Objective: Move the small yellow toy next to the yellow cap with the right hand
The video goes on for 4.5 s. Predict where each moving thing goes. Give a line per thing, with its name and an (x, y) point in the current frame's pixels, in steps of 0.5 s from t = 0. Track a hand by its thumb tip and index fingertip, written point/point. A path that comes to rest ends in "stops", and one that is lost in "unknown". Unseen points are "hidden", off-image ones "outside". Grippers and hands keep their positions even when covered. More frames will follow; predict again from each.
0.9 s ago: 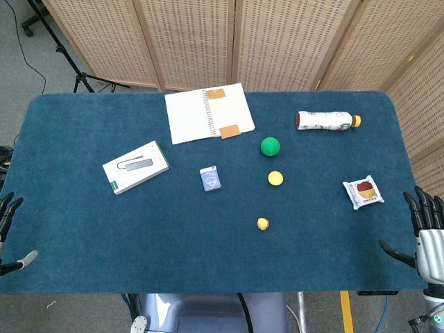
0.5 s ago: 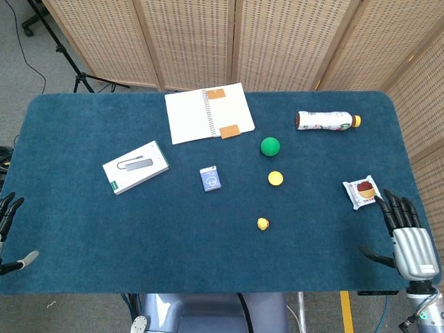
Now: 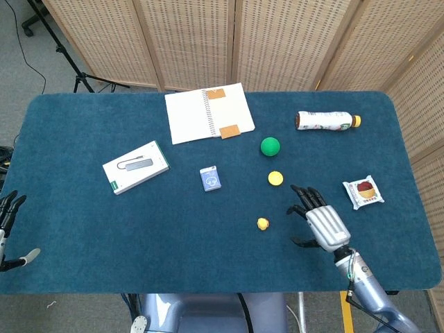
small yellow toy: (263, 223) (263, 223) (263, 223) (263, 221) (265, 211) (280, 170) (276, 171) (276, 175) stops
left robot hand: (40, 250)/(26, 196) (41, 250)/(28, 196) (40, 249)/(27, 196) (40, 248)/(27, 195) (41, 248)/(28, 195) (44, 247)/(33, 194) stops
right robot hand: (291, 239)/(287, 212) (271, 236)/(266, 218) (266, 232)/(263, 218) (263, 228)/(262, 216) (264, 218)/(264, 206) (277, 177)/(280, 165) (273, 178)/(275, 167) (273, 181)/(275, 170) stops

